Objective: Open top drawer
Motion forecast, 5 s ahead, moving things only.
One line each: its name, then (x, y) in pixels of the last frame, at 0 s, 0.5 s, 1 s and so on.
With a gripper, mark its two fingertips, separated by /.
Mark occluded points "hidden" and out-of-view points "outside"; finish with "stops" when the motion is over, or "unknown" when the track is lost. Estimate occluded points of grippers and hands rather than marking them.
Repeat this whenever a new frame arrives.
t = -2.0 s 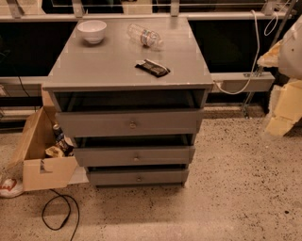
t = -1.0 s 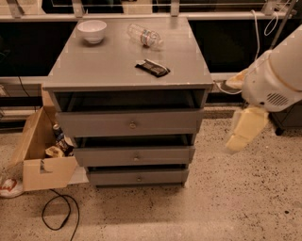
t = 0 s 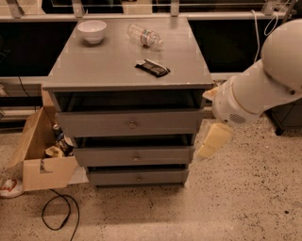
gripper with yellow fingers: (203, 95)/(201, 157) (189, 103)/(188, 159) (175, 111)/(176, 161) (167, 105)/(169, 151) (160, 102)/(162, 145) (156, 102)/(158, 140) (156, 105)/(157, 137) (160, 111)/(160, 127) (160, 115)/(160, 125) (160, 116)/(160, 128) (159, 114)/(161, 135)

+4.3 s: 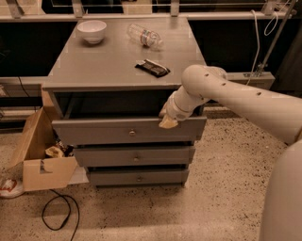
gripper with yellow fingers: (160, 116)/(160, 126) (159, 114)/(161, 133) (158, 112)/(161, 139) (158, 113)/(161, 142) (159, 118)/(160, 137) (159, 121)/(160, 137) (159, 125)/(160, 137) (159, 125)/(160, 137) (159, 123)/(162, 144) (160, 119)/(166, 153) (159, 122)/(165, 154)

